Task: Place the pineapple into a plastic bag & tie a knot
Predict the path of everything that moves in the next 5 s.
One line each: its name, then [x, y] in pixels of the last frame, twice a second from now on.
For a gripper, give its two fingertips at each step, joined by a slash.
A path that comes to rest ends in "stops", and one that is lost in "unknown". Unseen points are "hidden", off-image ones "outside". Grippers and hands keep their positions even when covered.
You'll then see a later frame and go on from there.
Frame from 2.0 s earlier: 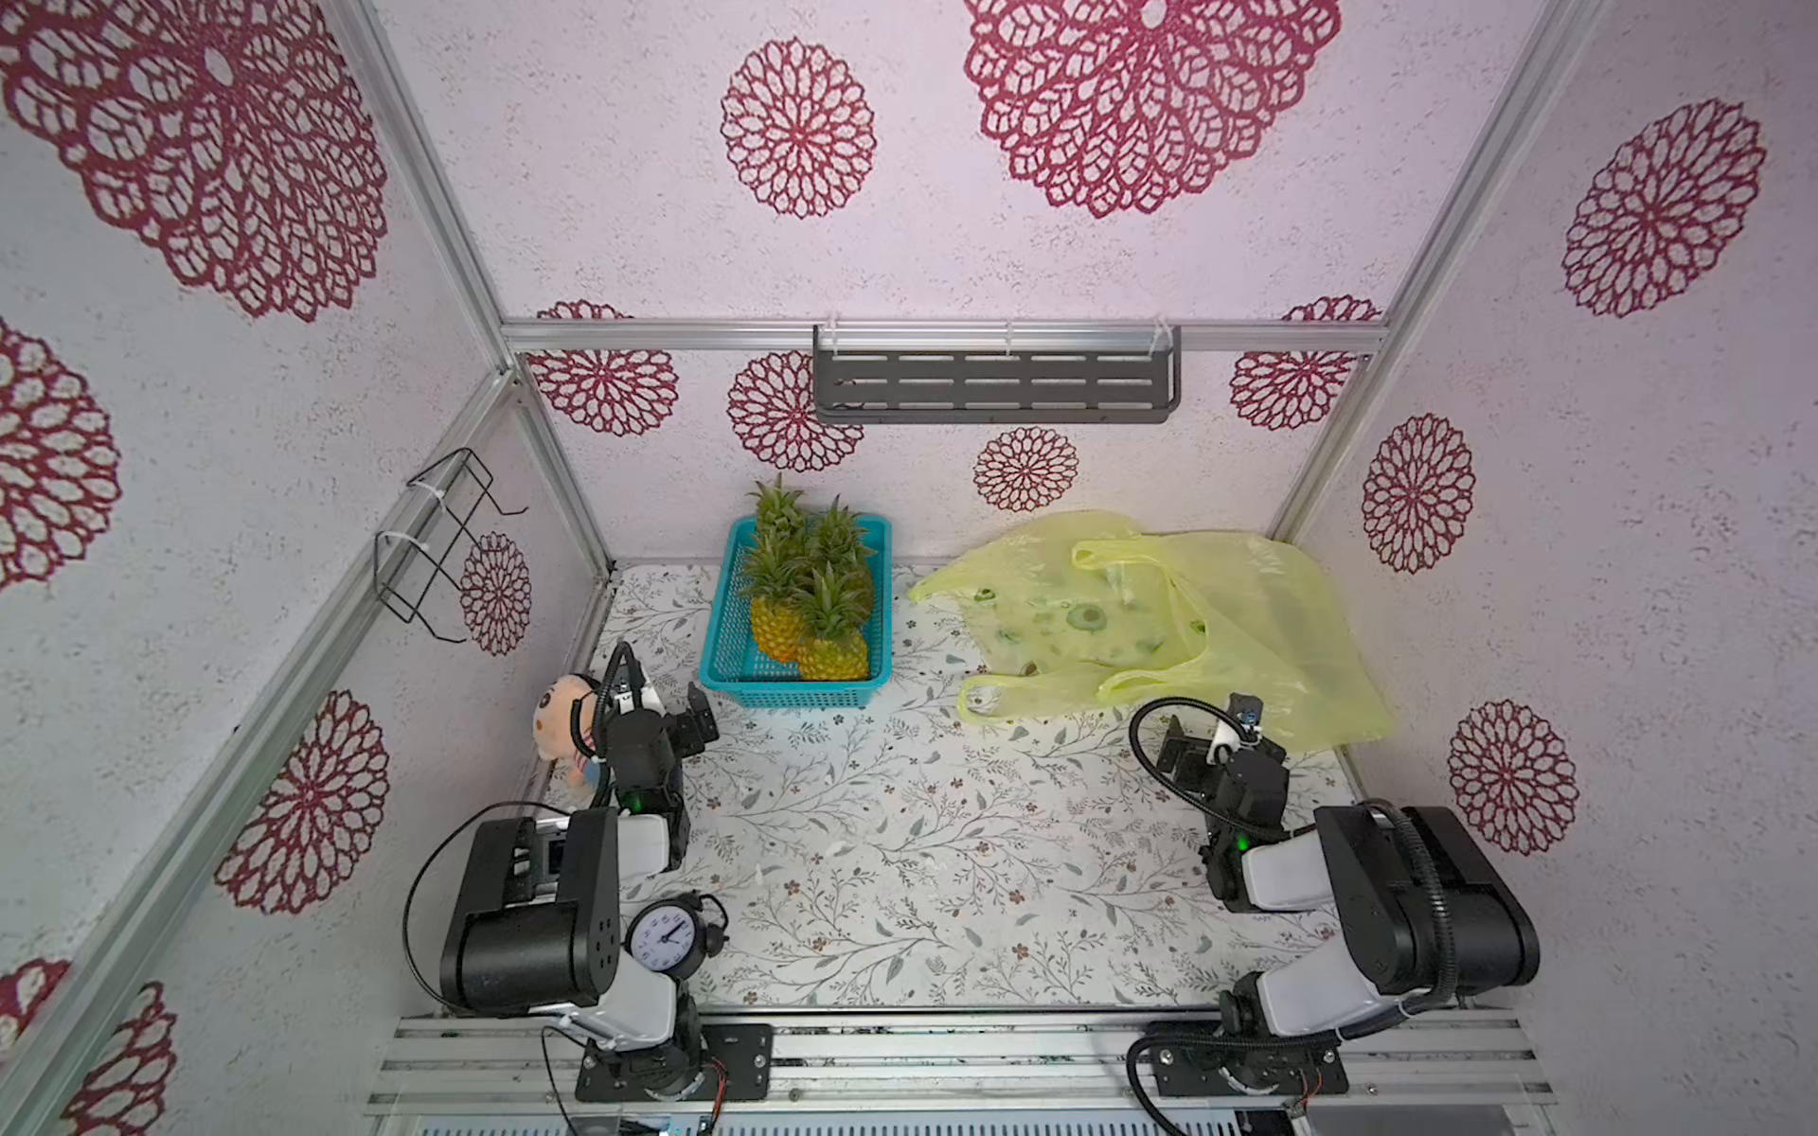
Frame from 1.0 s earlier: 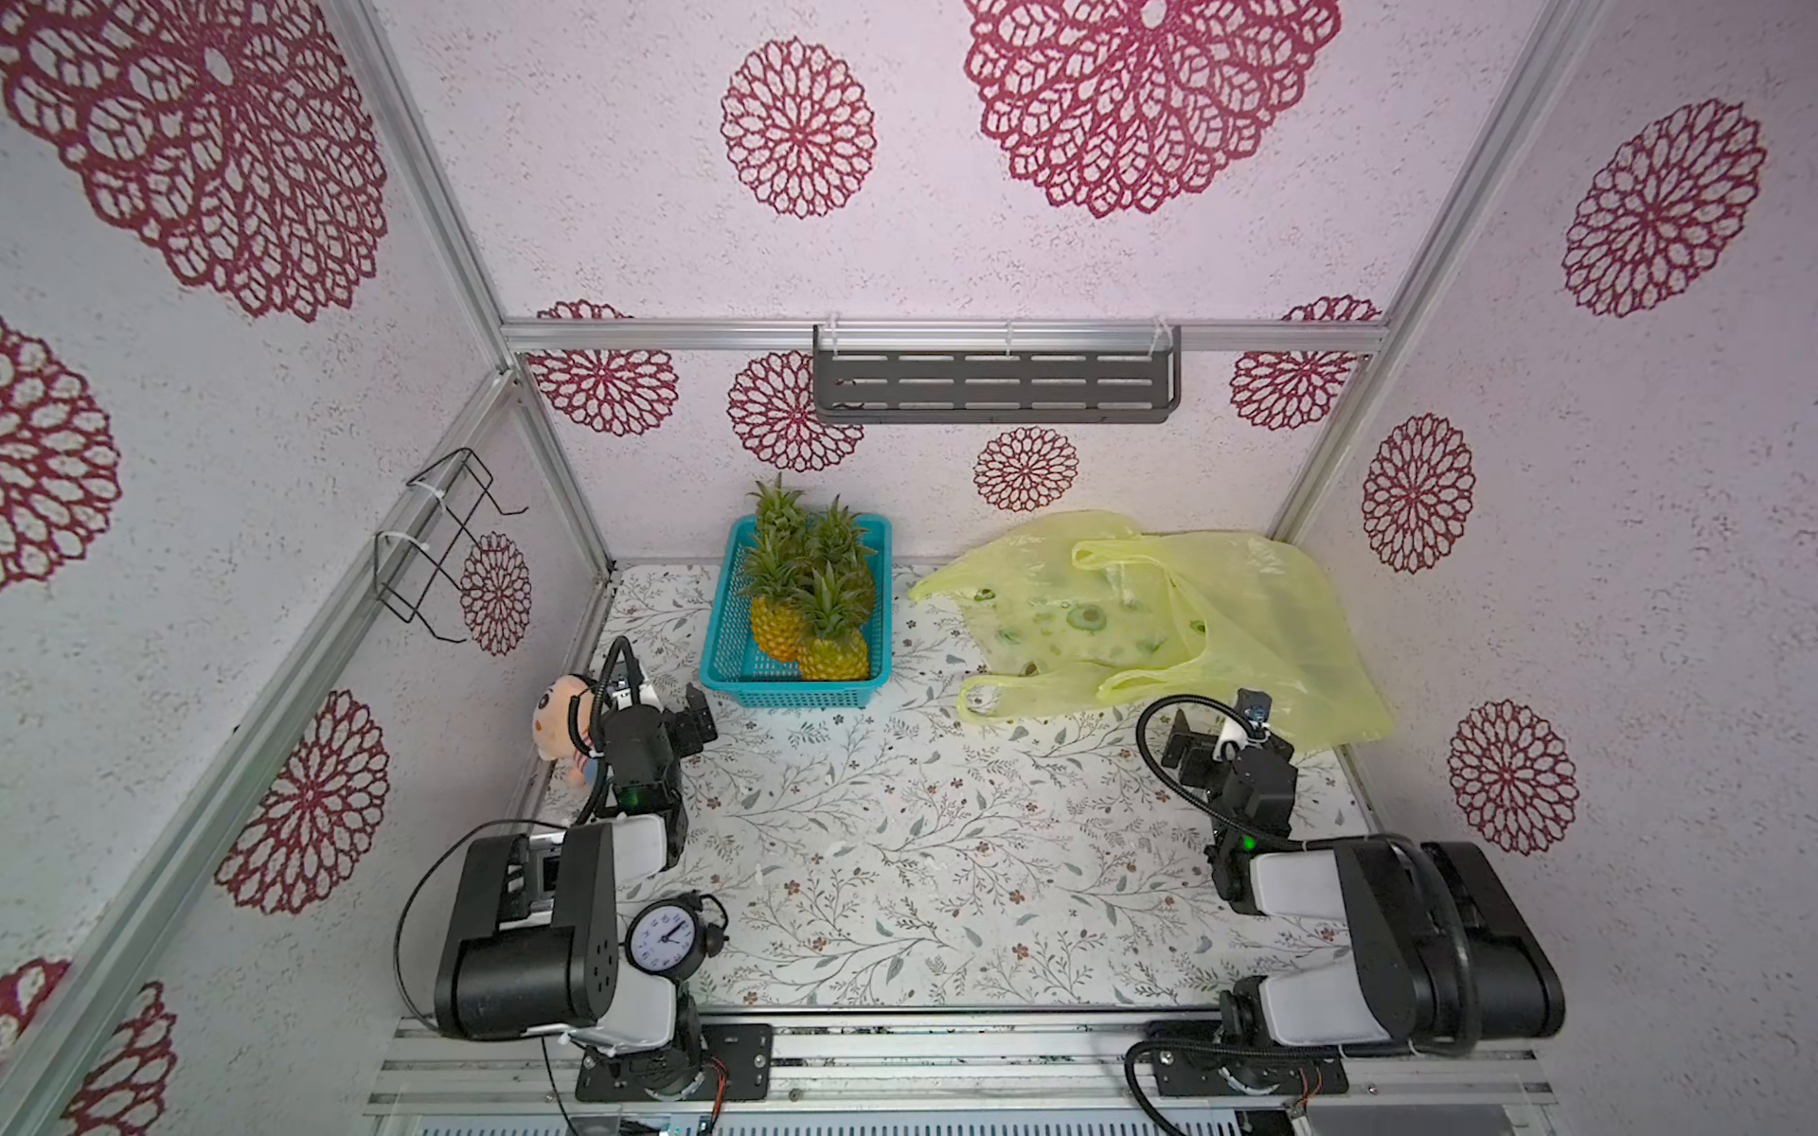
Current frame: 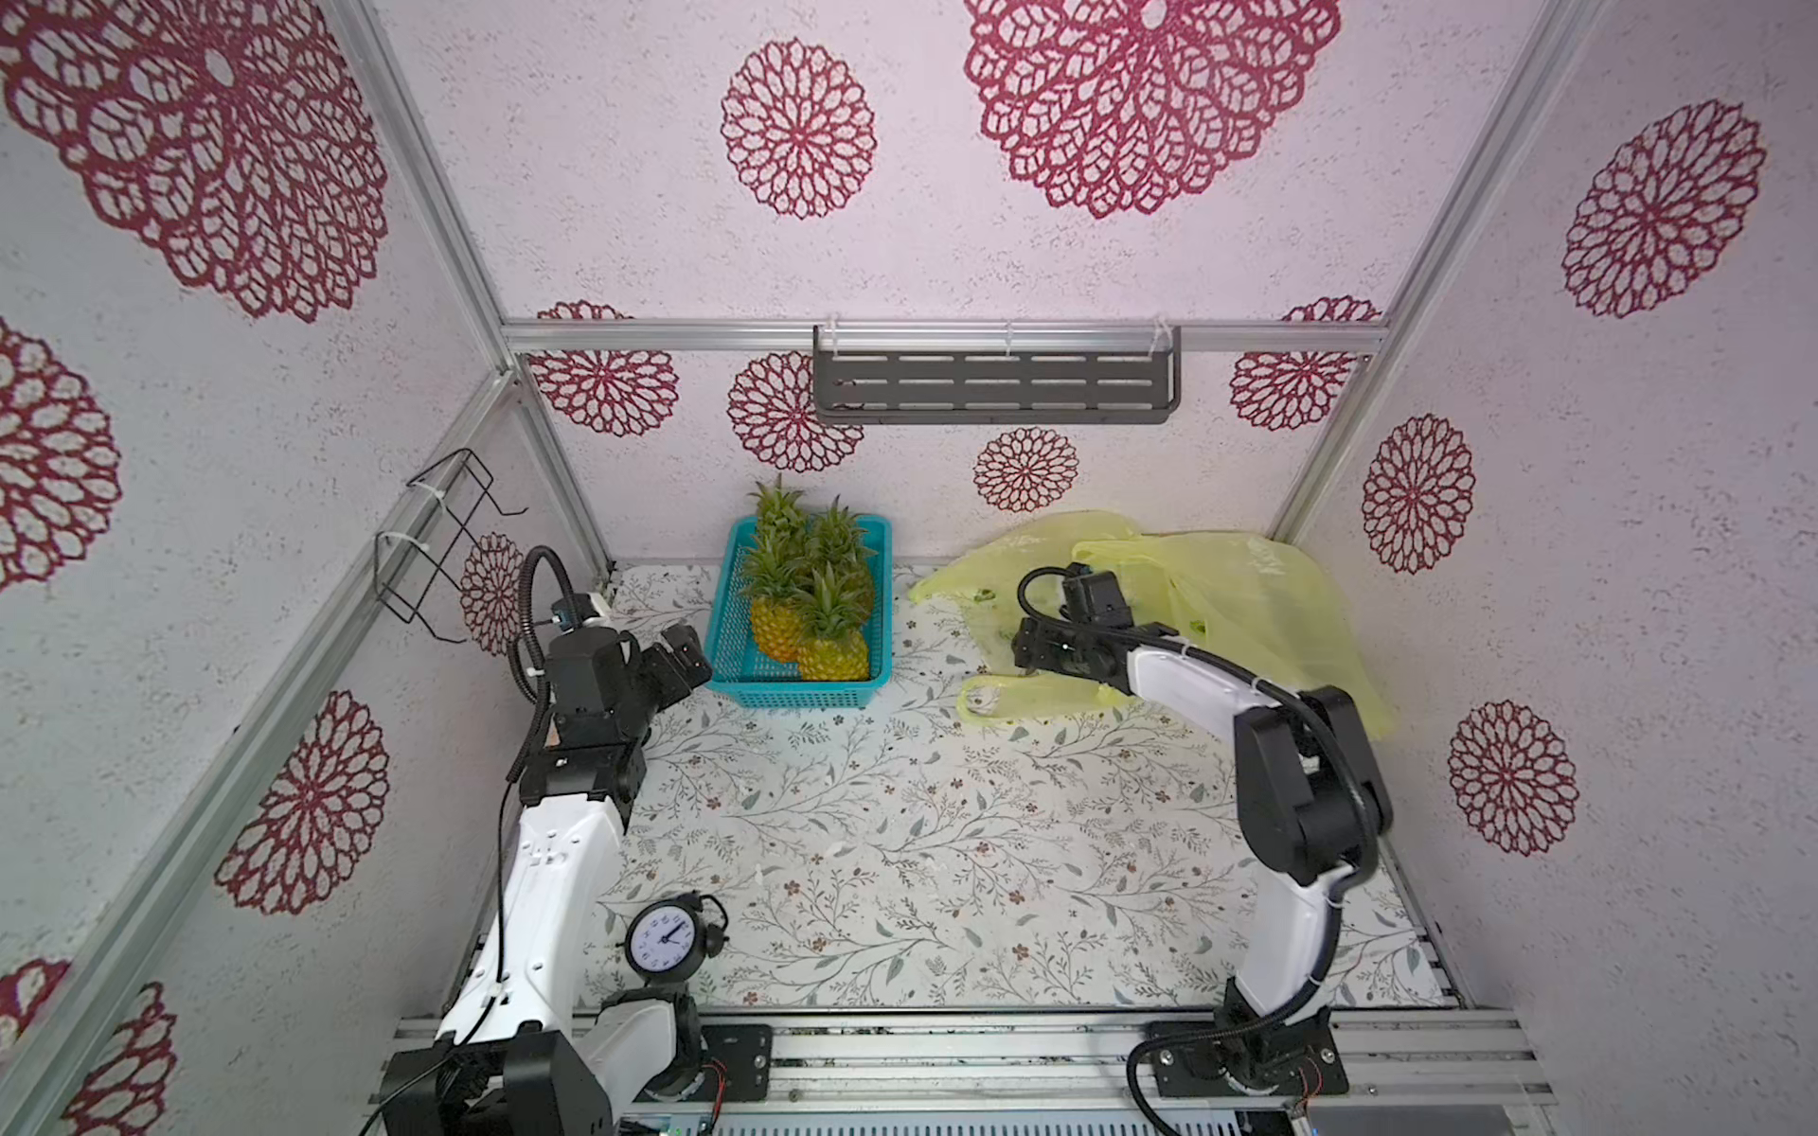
yellow-green printed plastic bag: [1057, 616] [1043, 641] [1045, 700] [1048, 727] [1048, 726] [1047, 719] stops
robot's left gripper: [627, 670]/[692, 632] [633, 674]/[697, 638] [640, 677]/[704, 642] [642, 677]/[706, 642] [642, 680]/[706, 645] [658, 668]/[722, 638] [753, 634]/[818, 620] [792, 605]/[840, 595] [793, 592]/[848, 584] [818, 585]/[862, 586] [832, 580]/[837, 580]
robot's right gripper: [1016, 643]/[1064, 652] [995, 677]/[1042, 687] [989, 785]/[1041, 789] [989, 745]/[1033, 726] [1020, 754]/[1037, 746] [1020, 732]/[1022, 731] [1060, 683]/[1062, 684] stops

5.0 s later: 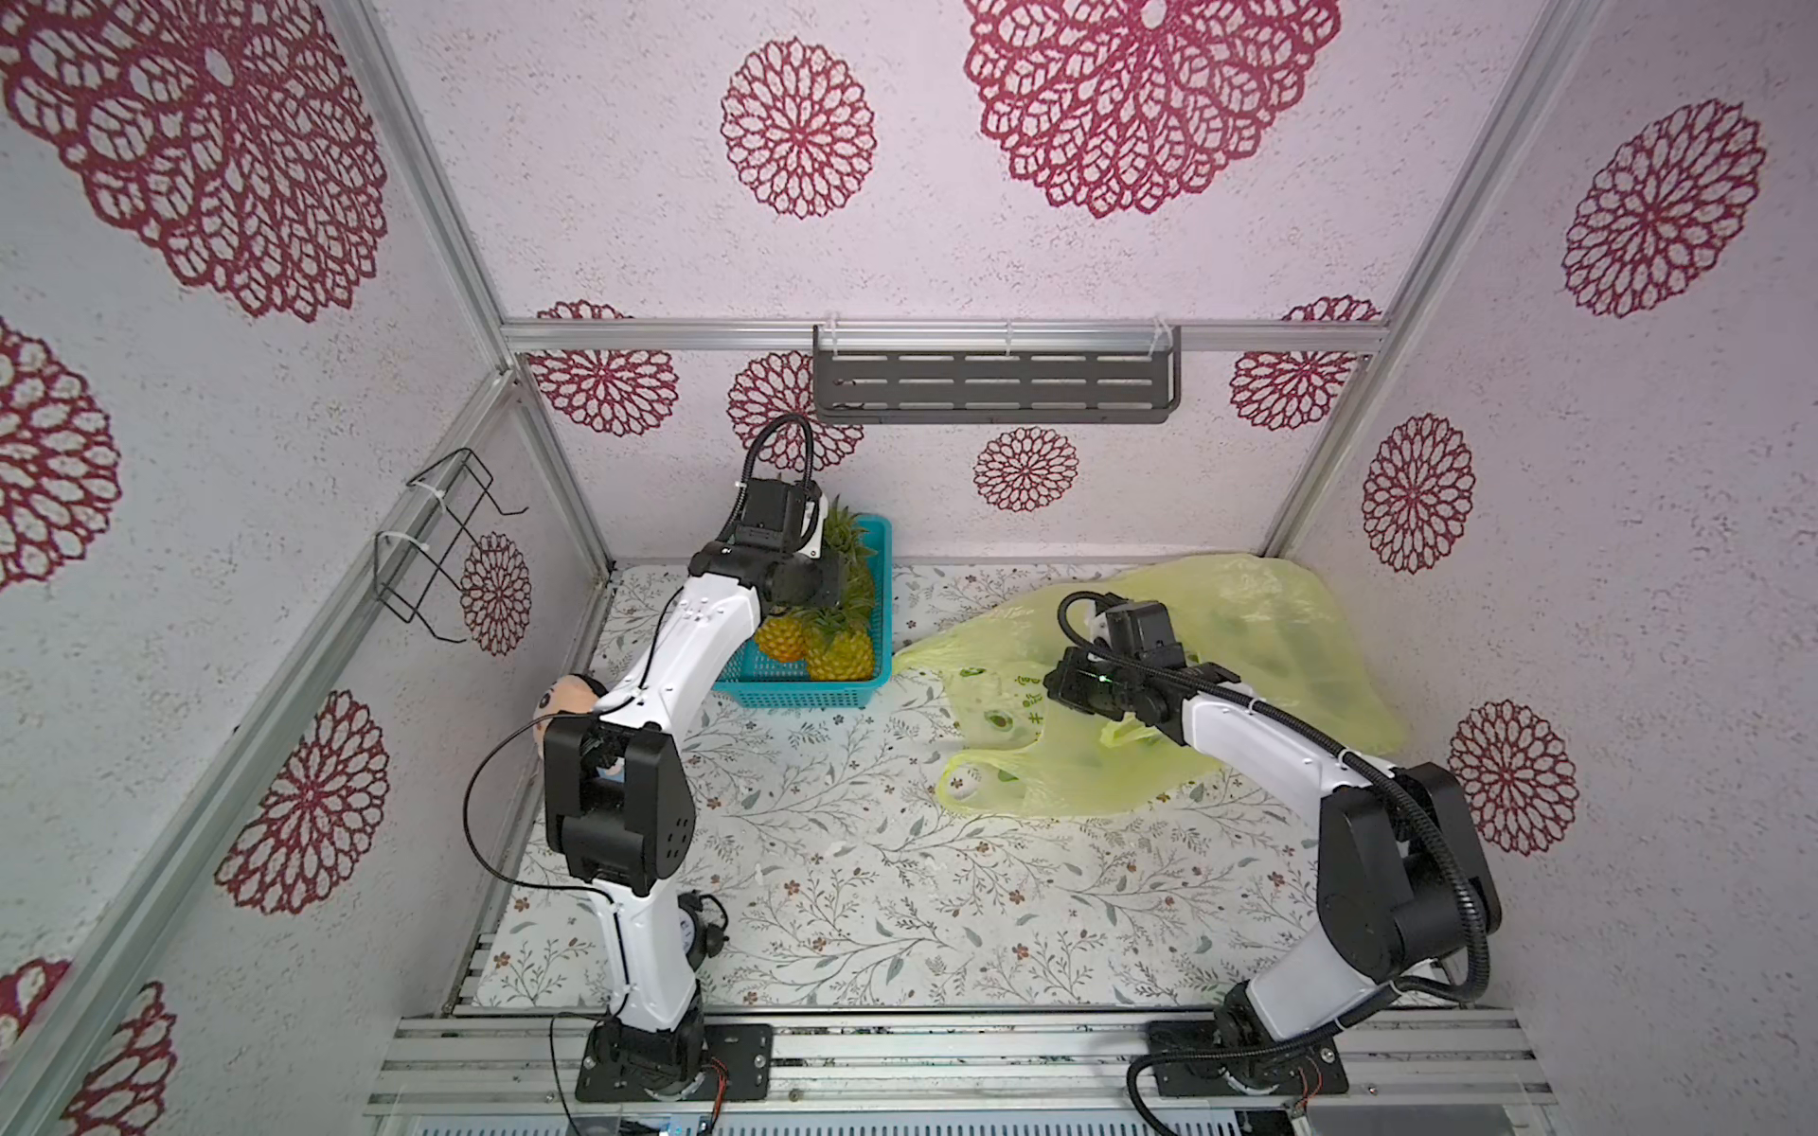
yellow pineapple: [838, 628] [863, 606] [934, 638] [970, 636] [1001, 647] stops
robot's left gripper: [831, 579]/[836, 579] [808, 509]/[814, 508] [908, 587]/[912, 587] [941, 571]/[946, 570] [981, 581]/[987, 582] [901, 562]/[965, 570] [725, 588]/[795, 572] [732, 564]/[785, 549] [742, 569]/[785, 559] [747, 553]/[789, 544] [767, 550]/[772, 549]

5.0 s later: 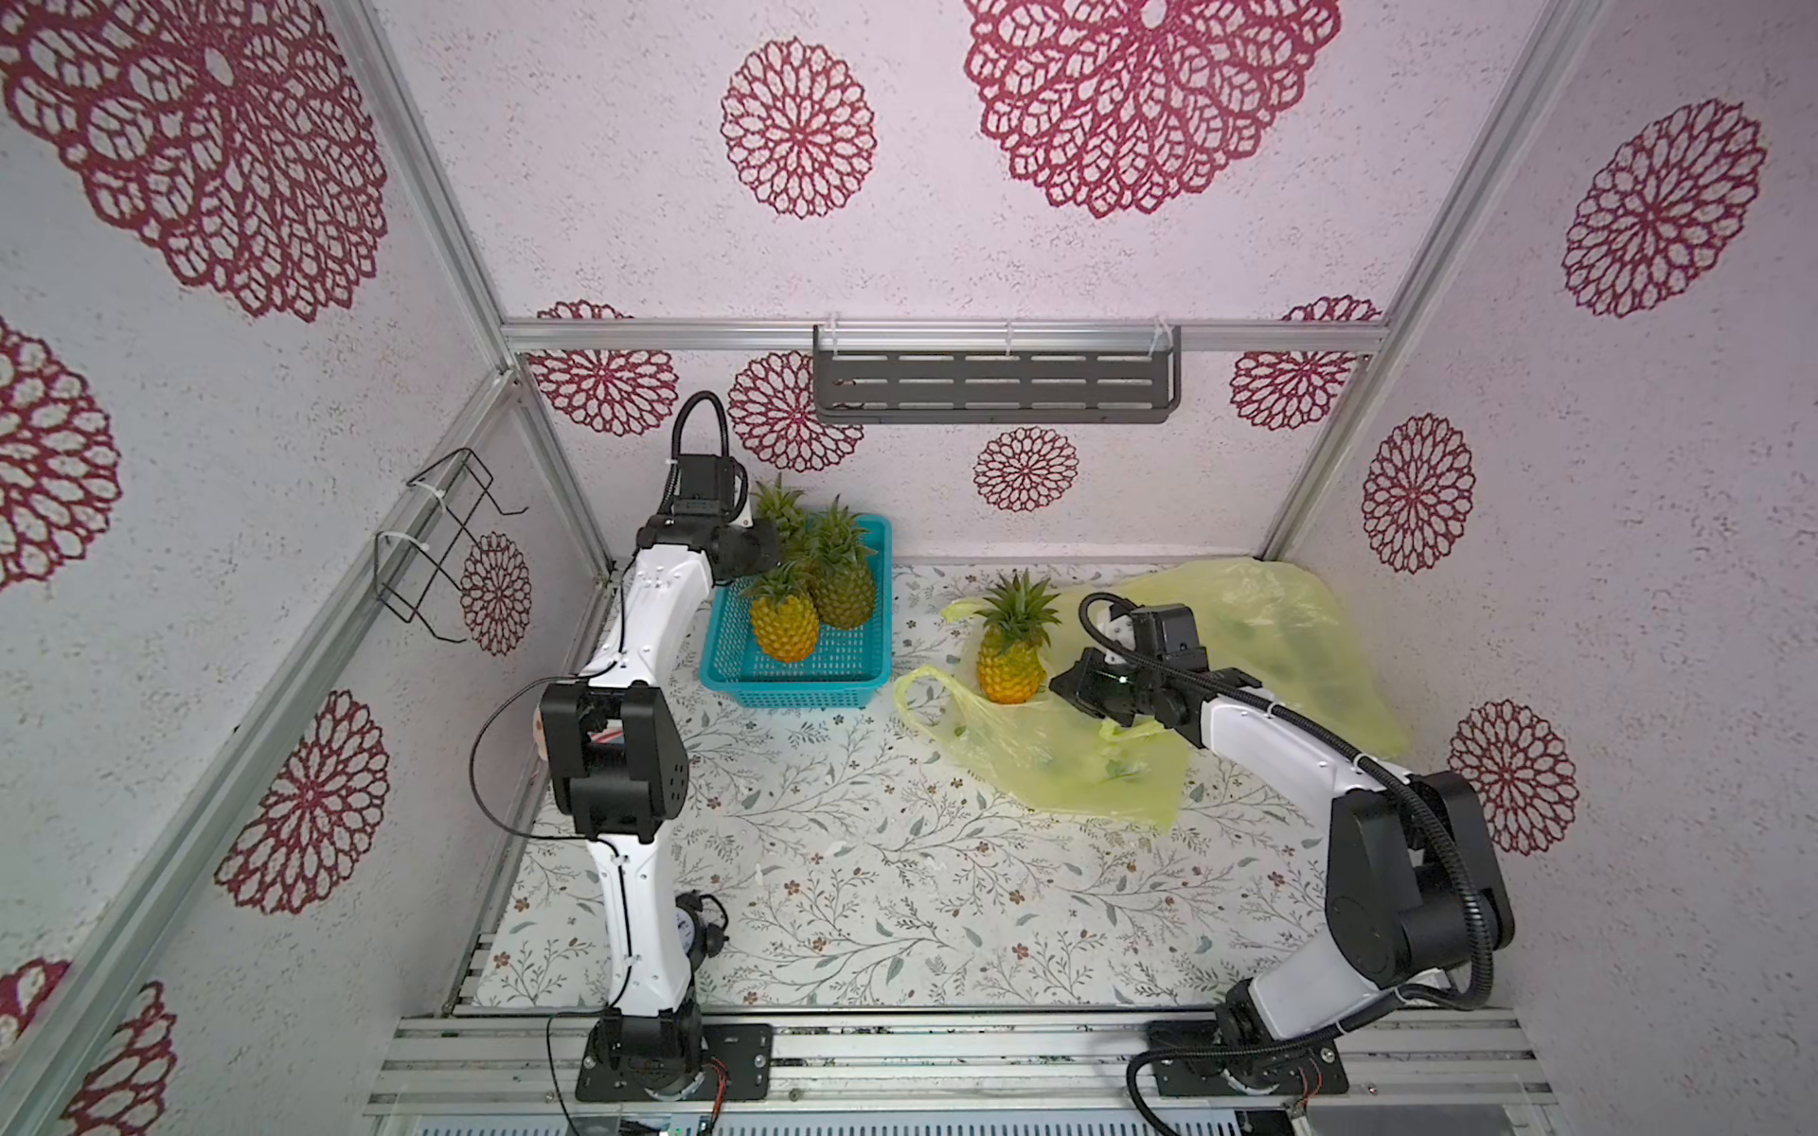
yellow pineapple: [1014, 645] [1014, 645] [1014, 645] [1022, 650] [1023, 654] [1022, 656] [1018, 656] [1017, 656] [1016, 656] [1014, 656] [980, 665]
yellow pineapple: [781, 602] [795, 542] [923, 611] [968, 651] [989, 699] [1009, 727] [1014, 727] stops
yellow-green printed plastic bag: [1051, 719] [1051, 719] [1051, 719] [1051, 719] [1053, 719] [1057, 719] [1061, 721] [1062, 721] [1062, 720] [1062, 716] [1034, 676]
robot's left gripper: [767, 550]/[772, 549] [761, 492]/[767, 490] [894, 552]/[900, 552] [939, 593]/[944, 592] [965, 643]/[970, 643] [990, 663]/[1018, 667] [904, 599]/[965, 614] [920, 608]/[967, 639] [936, 617]/[967, 642] [947, 649]/[948, 650] [935, 676]/[937, 677]
robot's right gripper: [1052, 685]/[1054, 686] [1053, 683]/[1054, 684] [1051, 681]/[1052, 681] [1049, 678]/[1051, 679] [1051, 676]/[1053, 677] [1051, 677]/[1053, 678] [1052, 689]/[1054, 690] [1053, 689]/[1054, 690] [1053, 689]/[1054, 690] [1061, 679]/[1063, 680] [1049, 646]/[1051, 648]

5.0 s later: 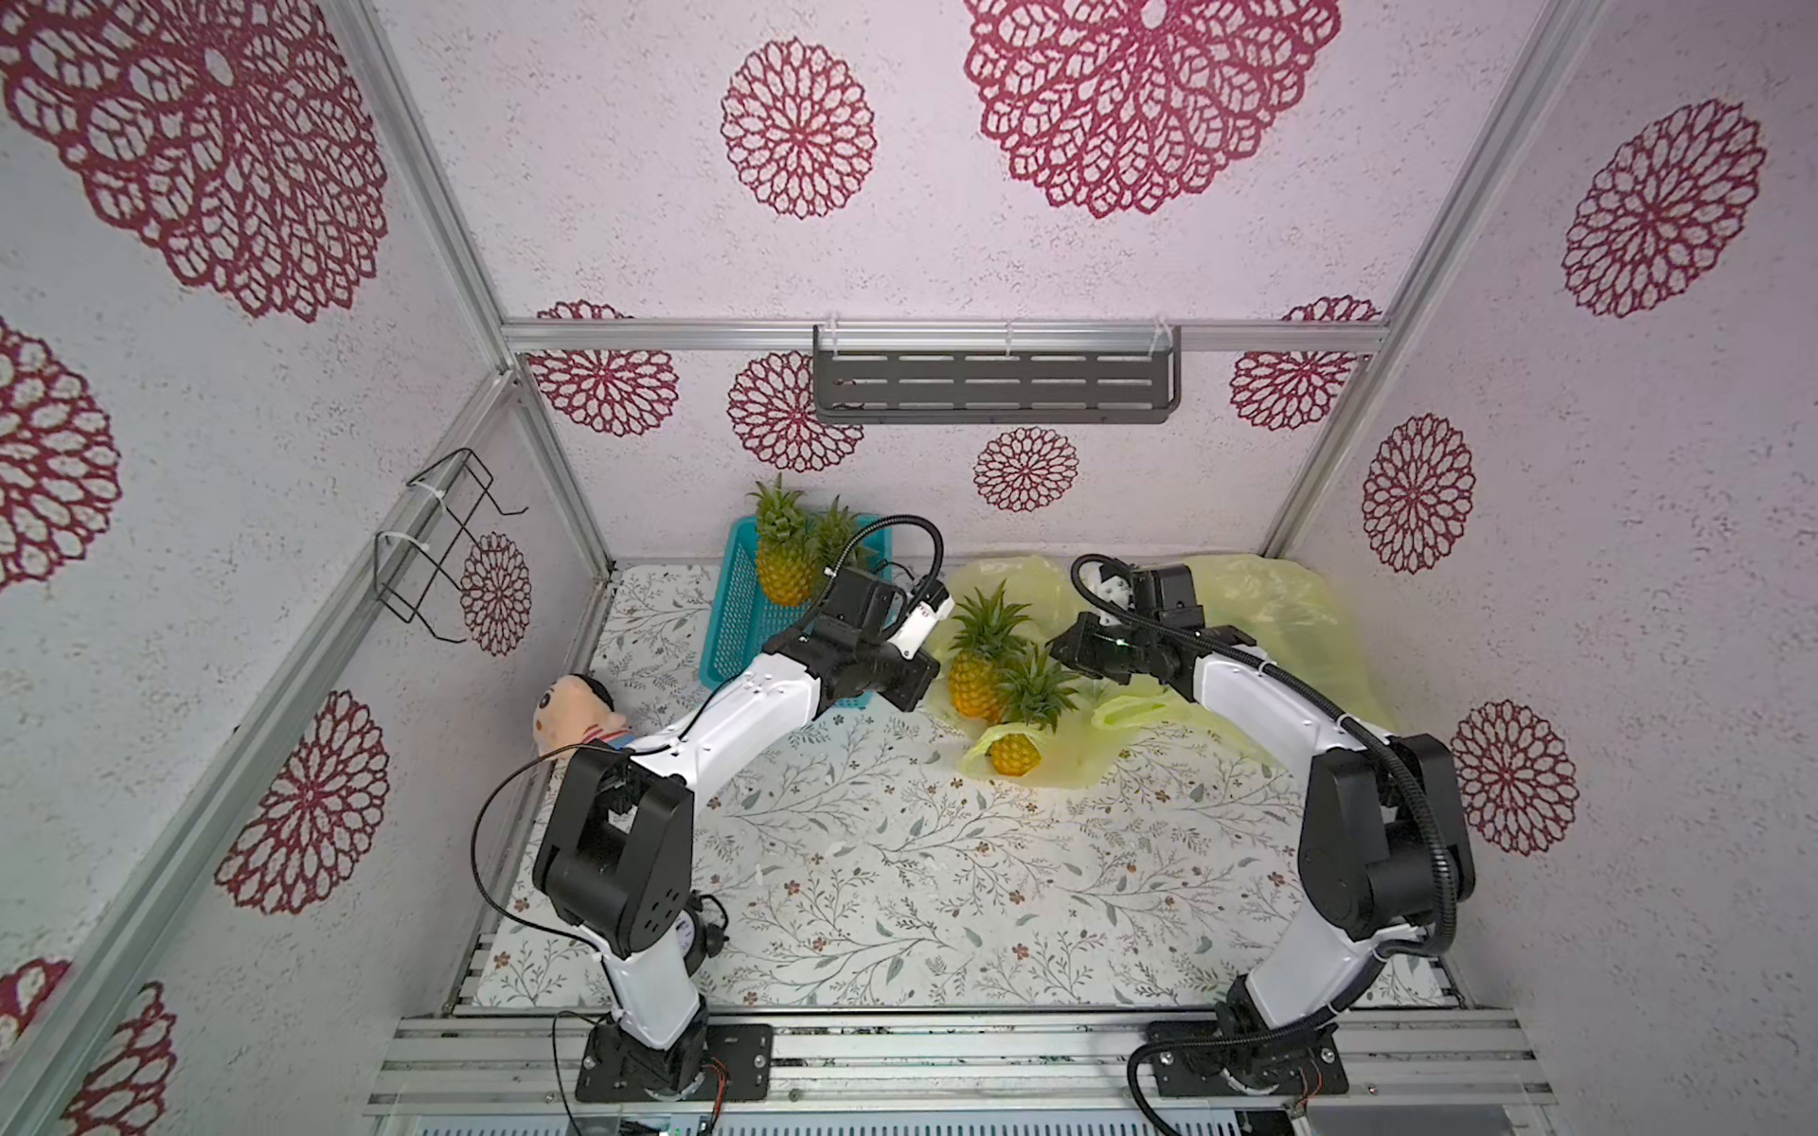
yellow pineapple: [980, 665] [980, 665] [980, 665] [980, 665] [979, 675] [972, 714] [962, 694] [952, 673] stops
yellow-green printed plastic bag: [1034, 676] [1034, 676] [1034, 676] [1034, 676] [1028, 687] [1005, 726] [1001, 694] [997, 662] stops
robot's left gripper: [935, 672]/[937, 673] [934, 685]/[936, 686] [934, 685]/[936, 686] [936, 687]/[938, 688] [938, 680]/[940, 681] [925, 584]/[927, 585] [887, 501]/[890, 502] [854, 581]/[856, 582] [836, 586]/[846, 587] [808, 608]/[876, 624] [824, 563]/[877, 577]
robot's right gripper: [1048, 648]/[1050, 648] [1094, 679]/[1129, 695] [1003, 749]/[1036, 767] [968, 740]/[994, 757] [987, 725]/[989, 726] [1110, 614]/[1111, 615] [1148, 511]/[1150, 511] [1130, 557]/[1131, 558] [1125, 553]/[1127, 554] [1108, 615]/[1126, 622] [1124, 618]/[1130, 621]

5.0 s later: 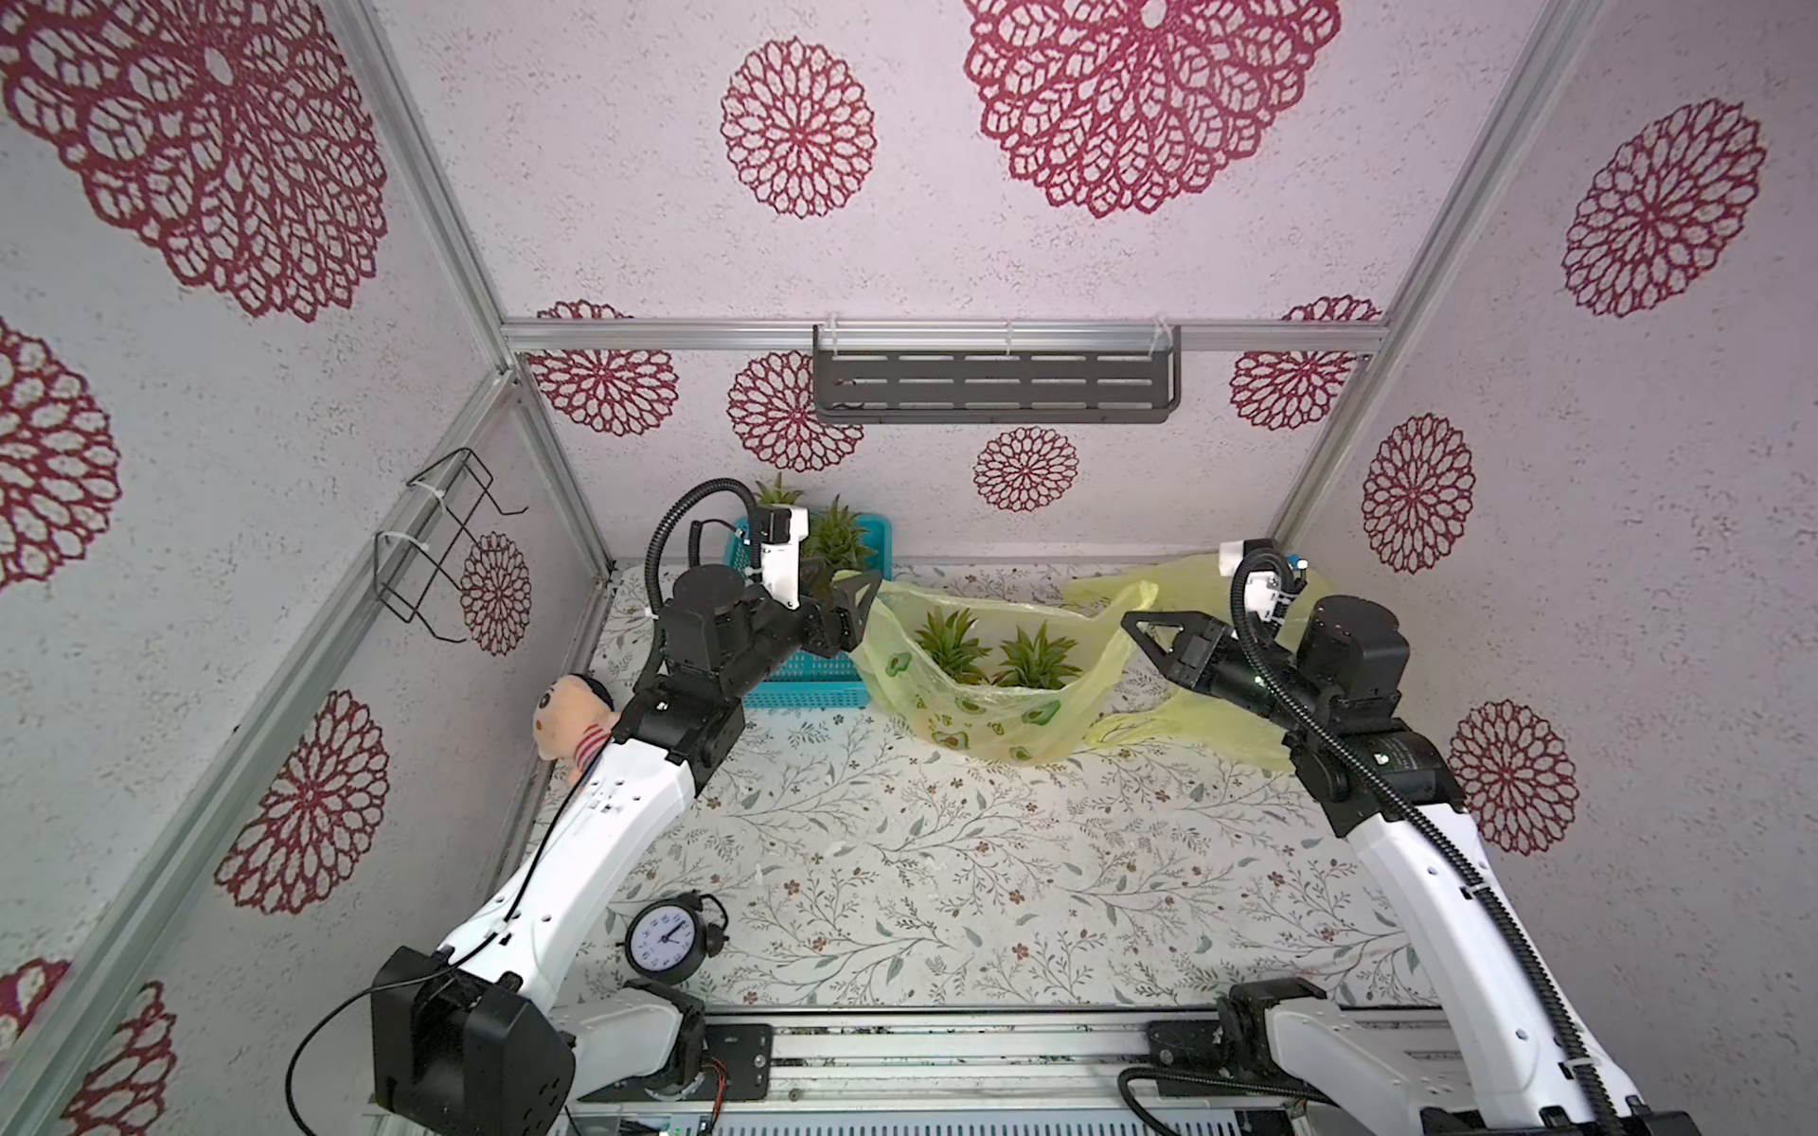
yellow pineapple: [952, 673] [952, 660] [943, 683] [952, 710] stops
yellow pineapple: [1034, 693] [1032, 687] [1022, 701] [1010, 723] [1017, 720] [1023, 719] stops
yellow-green printed plastic bag: [997, 670] [994, 661] [979, 676] [966, 701] [970, 699] [974, 699] stops
robot's left gripper: [824, 563]/[877, 577] [853, 532]/[856, 532] [884, 562]/[886, 563] [962, 580]/[964, 580] [955, 571]/[957, 572] [951, 565]/[952, 565] [967, 545]/[969, 546] [955, 546]/[978, 552] [862, 551]/[921, 566] [885, 556]/[941, 597] [942, 555]/[983, 606]
robot's right gripper: [1124, 618]/[1130, 621] [1141, 571]/[1142, 571] [1100, 603]/[1101, 602] [1022, 666]/[1024, 666] [1102, 621]/[1135, 618] [1053, 571]/[1080, 571] [972, 621]/[1001, 598] [936, 607]/[972, 570] [933, 573]/[962, 547] [959, 554]/[964, 551] [962, 564]/[963, 563]

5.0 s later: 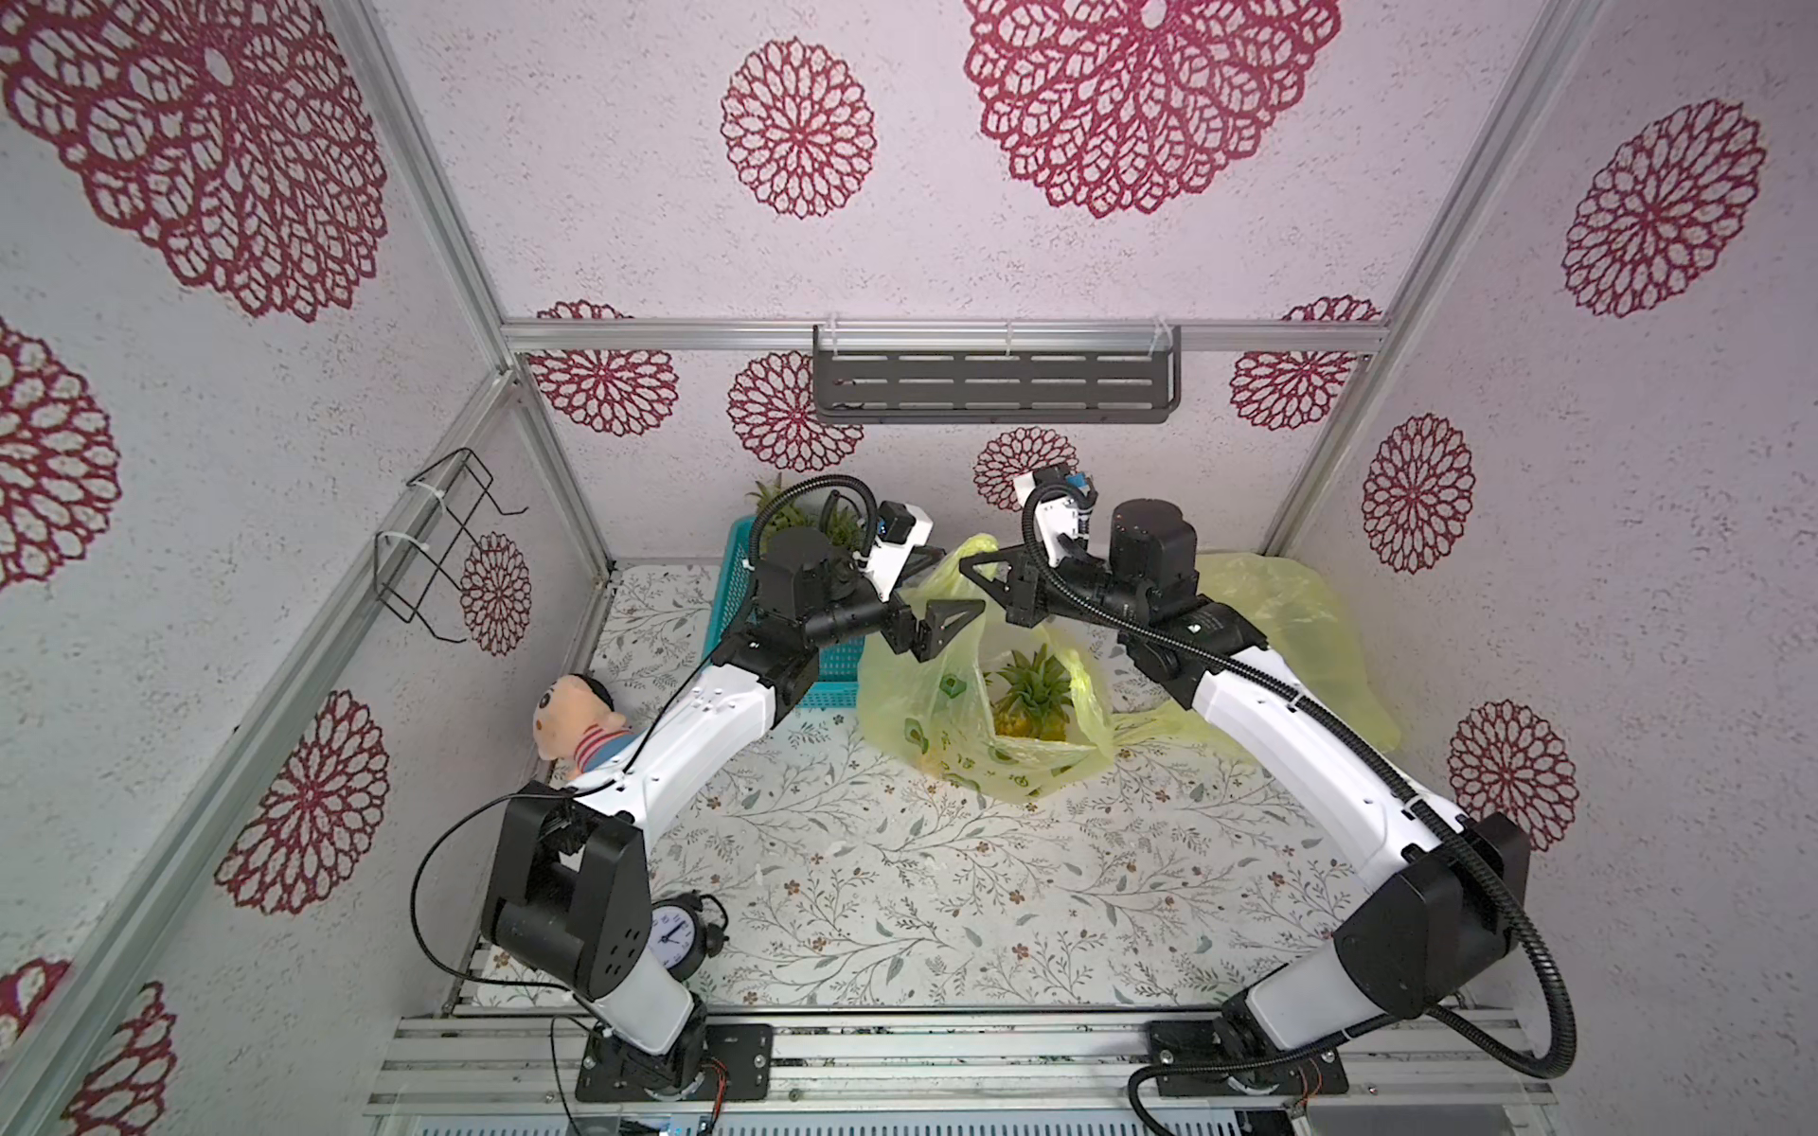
robot's left gripper: [942, 555]/[983, 606] [978, 585]/[982, 589] [973, 594]/[975, 596] [975, 596]/[976, 597] [973, 598]/[978, 605] [941, 601]/[990, 659] [1028, 623]/[1068, 703] [1059, 638]/[1073, 666] [1032, 629]/[1033, 631] [1009, 601]/[1011, 603] [1007, 599]/[1009, 601]
robot's right gripper: [962, 564]/[963, 563] [969, 558]/[980, 556] [1003, 548]/[1030, 547] [979, 551]/[996, 550] [980, 549]/[981, 548] [1027, 550]/[1028, 550] [1029, 549]/[1030, 549] [1029, 548]/[1030, 548] [1045, 553]/[1046, 553] [1044, 612]/[1046, 612] [990, 669]/[992, 668]

